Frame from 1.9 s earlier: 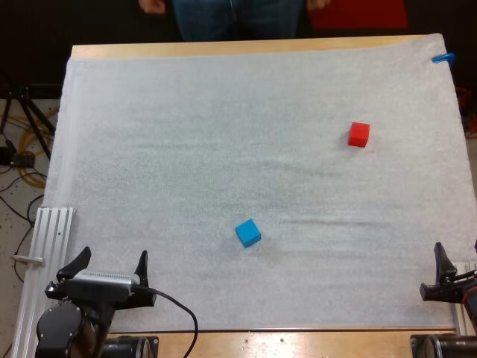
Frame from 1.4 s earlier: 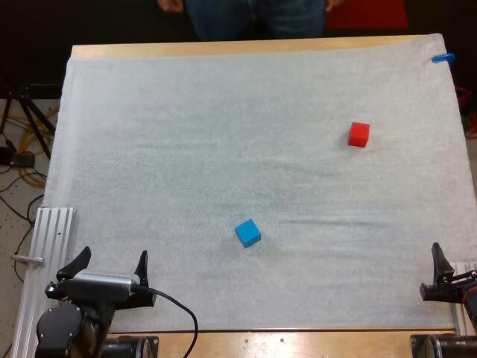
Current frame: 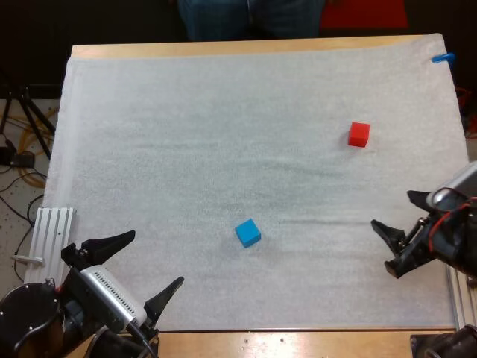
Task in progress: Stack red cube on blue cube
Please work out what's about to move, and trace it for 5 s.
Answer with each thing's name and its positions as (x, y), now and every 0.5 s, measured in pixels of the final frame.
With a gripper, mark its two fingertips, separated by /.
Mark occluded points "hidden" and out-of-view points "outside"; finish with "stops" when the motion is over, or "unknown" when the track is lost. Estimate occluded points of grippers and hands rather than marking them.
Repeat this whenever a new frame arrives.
robot's right gripper: (406, 220)/(386, 197) (403, 183)/(379, 156) (363, 147)/(347, 116) (369, 146)/(364, 113) (363, 136)/(358, 105) (363, 143)/(360, 113) (362, 143)/(360, 125) (369, 119)/(365, 98) (326, 153)/(313, 133) (276, 207)/(261, 191) (258, 222)/(242, 208)

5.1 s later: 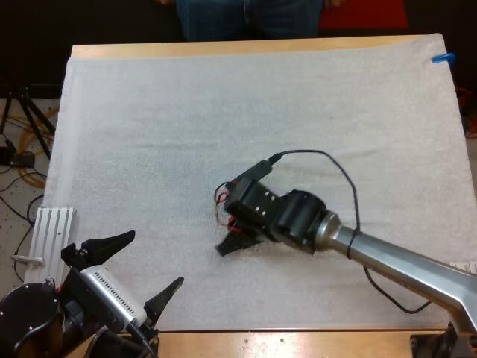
robot's left gripper: (152, 278)/(151, 240) (152, 278)/(151, 240) (152, 278)/(151, 240) (152, 278)/(151, 240) (152, 278)/(151, 240) (152, 278)/(151, 240) (158, 234)/(156, 194) (131, 177)/(118, 131) (115, 176)/(96, 131) (117, 206)/(98, 167) (113, 284)/(94, 261)
robot's right gripper: (251, 226)/(235, 213) (255, 234)/(239, 221) (253, 231)/(238, 218) (254, 231)/(237, 216) (255, 230)/(235, 213) (266, 221)/(246, 203) (310, 175)/(294, 153) (390, 144)/(381, 117) (476, 157)/(474, 127) outside (474, 252)/outside

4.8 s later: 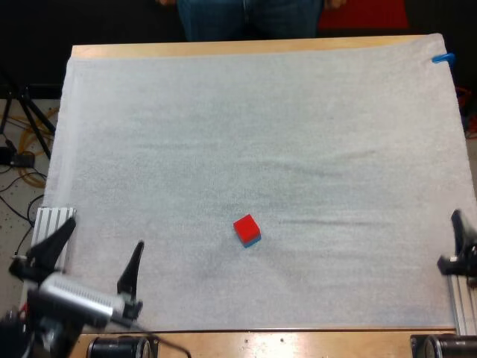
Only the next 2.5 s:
robot's left gripper: (112, 254)/(93, 225) (125, 314)/(109, 281) (114, 296)/(96, 265) (123, 285)/(108, 250) (121, 277)/(105, 244) (121, 277)/(105, 244)
robot's right gripper: outside (475, 270)/outside (464, 261)/(466, 242) (453, 258)/(454, 239) stops

